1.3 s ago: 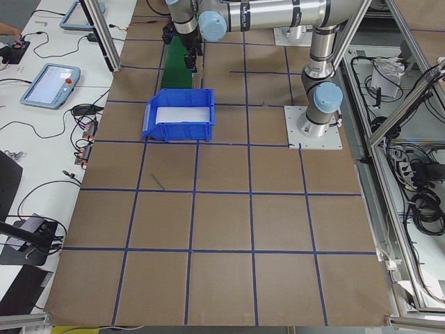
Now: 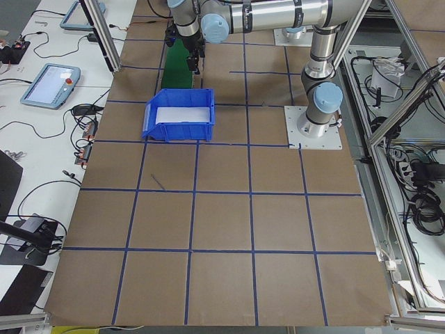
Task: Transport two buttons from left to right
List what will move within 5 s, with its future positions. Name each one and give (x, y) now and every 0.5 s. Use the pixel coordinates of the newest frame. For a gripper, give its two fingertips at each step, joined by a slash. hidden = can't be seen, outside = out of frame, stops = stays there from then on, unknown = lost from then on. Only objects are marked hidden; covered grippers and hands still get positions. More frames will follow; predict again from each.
robot's left gripper: (198, 74)/(203, 59) (198, 75)/(202, 59) (198, 75)/(202, 59) (199, 74)/(203, 59) (204, 76)/(206, 61) (205, 76)/(207, 62) (204, 75)/(206, 61) (207, 71)/(208, 58) (209, 67)/(209, 54) (208, 66)/(209, 52) (205, 65)/(207, 52)

